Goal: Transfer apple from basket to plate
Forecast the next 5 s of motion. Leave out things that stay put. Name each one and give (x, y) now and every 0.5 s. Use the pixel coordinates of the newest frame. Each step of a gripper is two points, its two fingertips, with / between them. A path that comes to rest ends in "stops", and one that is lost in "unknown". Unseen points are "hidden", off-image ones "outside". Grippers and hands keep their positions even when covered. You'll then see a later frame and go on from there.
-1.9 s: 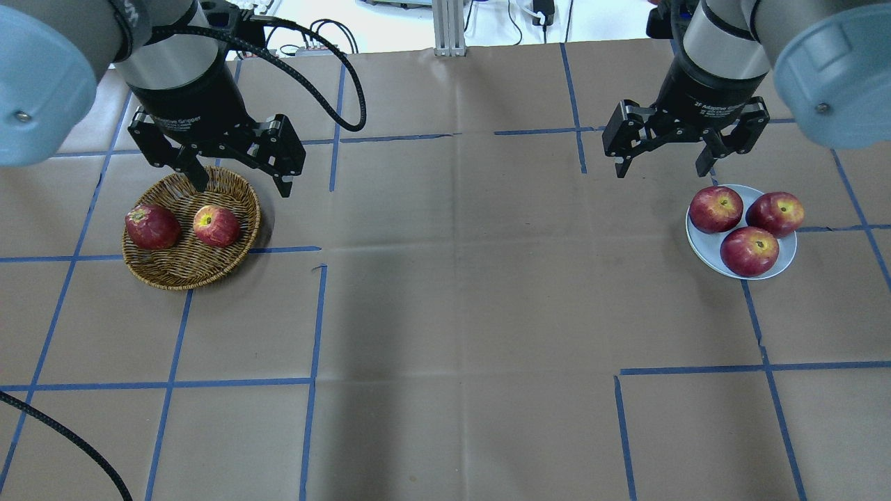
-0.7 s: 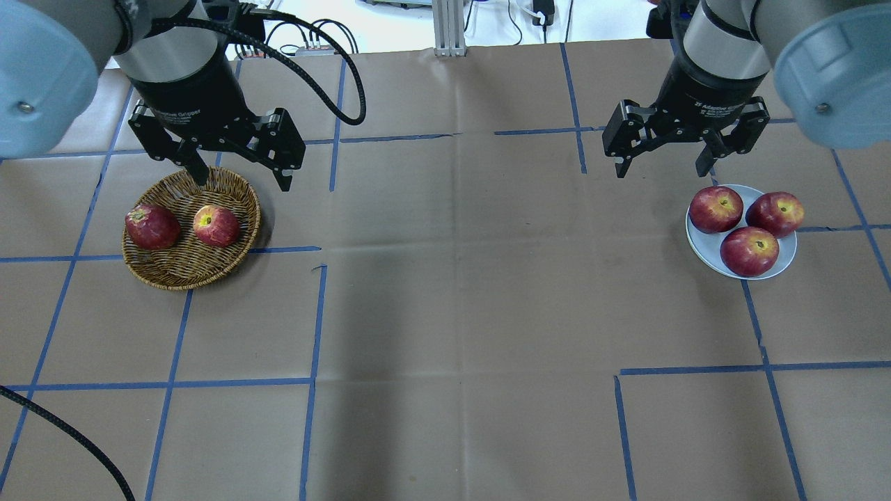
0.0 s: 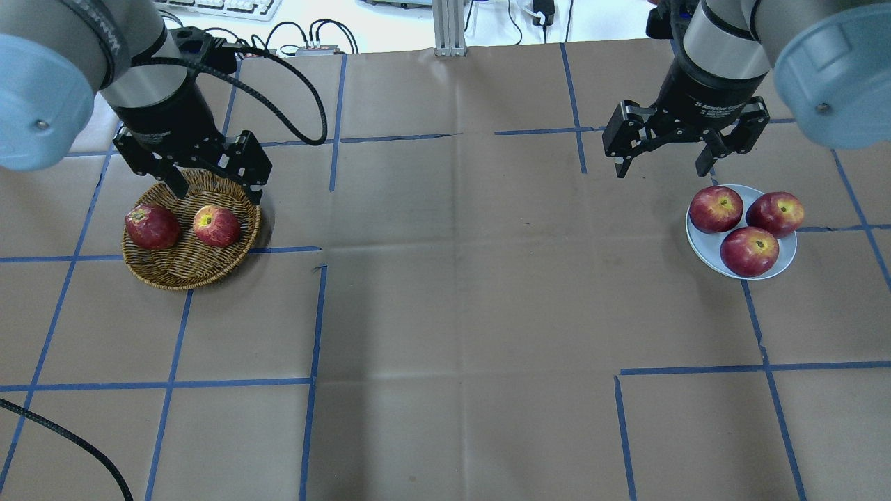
red-yellow apple: (216, 225) (216, 225) (216, 225) (216, 225) (216, 225) (212, 220) (220, 206) (272, 193) (370, 203) (434, 220) (452, 234)
robot's left gripper: (189, 194)/(256, 199) (189, 208)/(241, 219) (198, 206)/(242, 221) (196, 214)/(237, 229) (202, 219)/(241, 233) (209, 221)/(236, 230) (205, 201)/(230, 210) (260, 189)/(287, 193) (369, 203)/(397, 203) (425, 218)/(453, 218) (438, 231)/(465, 231)

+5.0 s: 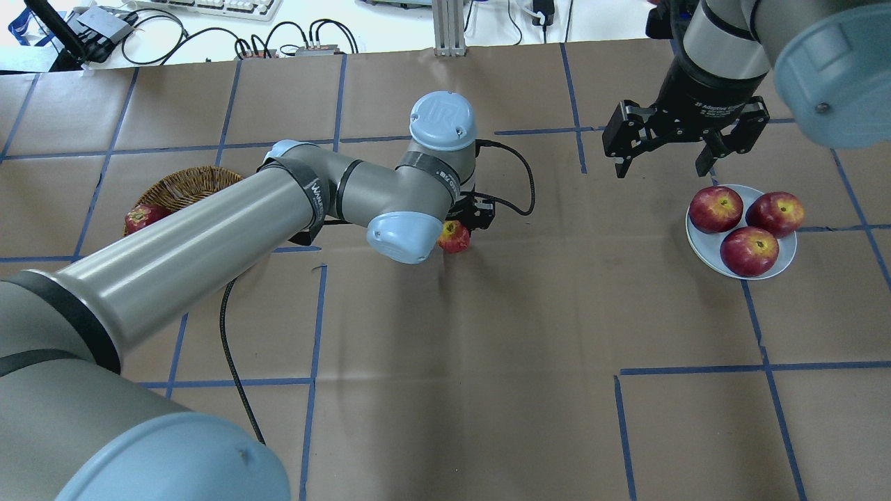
robot's left gripper: (438, 231)/(465, 231) (439, 241)/(467, 241) (442, 243)/(470, 243) (435, 240)/(476, 240) (398, 204)/(451, 205) (278, 187)/(341, 192) (201, 206)/(273, 207) (194, 212)/(266, 213) (210, 217)/(280, 220) (220, 222)/(289, 227) (221, 225)/(290, 231)
robot's right gripper: (622, 171)/(696, 170) (622, 171)/(696, 170) (622, 171)/(696, 170) (622, 171)/(695, 170) (622, 171)/(695, 170) (621, 170)/(695, 169) (576, 160)/(647, 158) (464, 185)/(524, 182) (428, 216)/(481, 212) (434, 232)/(483, 225) (438, 245)/(486, 238)

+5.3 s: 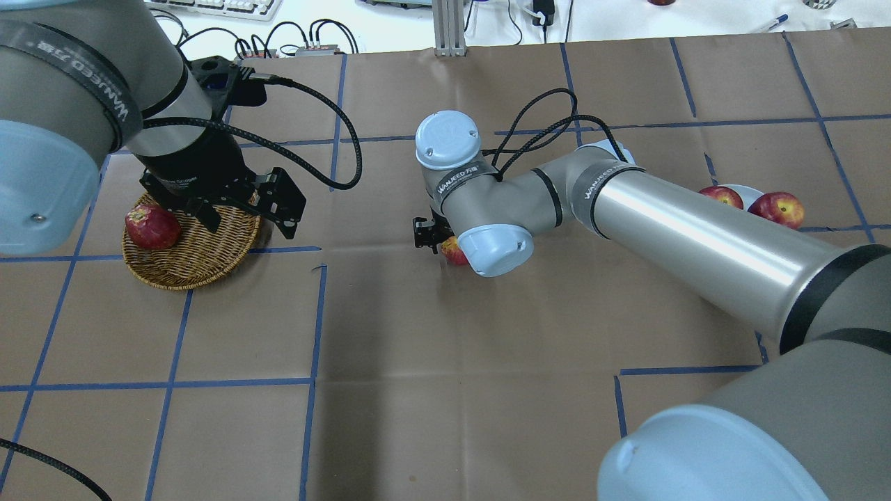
red-yellow apple: (461, 245) (461, 245) (463, 233) (530, 189) (622, 156) (741, 158) (775, 184) (776, 196) (773, 199) (769, 205) (764, 207)
robot's right gripper: (439, 247)/(487, 240) (444, 246)/(478, 242) (445, 234)/(474, 230) (478, 192)/(509, 189) (602, 156)/(636, 151) (721, 160)/(753, 152) (760, 193)/(790, 185) (753, 204)/(782, 196) (751, 203)/(780, 195) (747, 210)/(779, 201) (749, 195)/(799, 180)

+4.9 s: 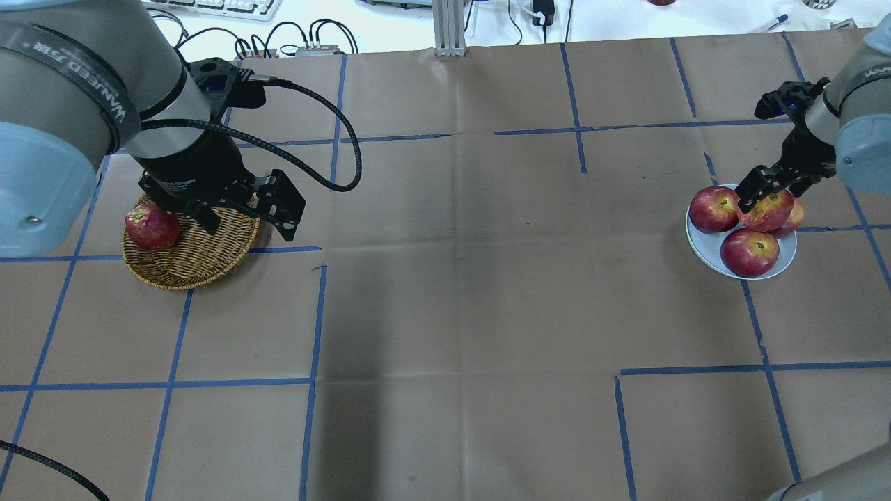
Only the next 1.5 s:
robot's right gripper: (745, 204)/(794, 190) (752, 153)/(807, 135) (690, 125)/(756, 111) (648, 161)/(721, 155)

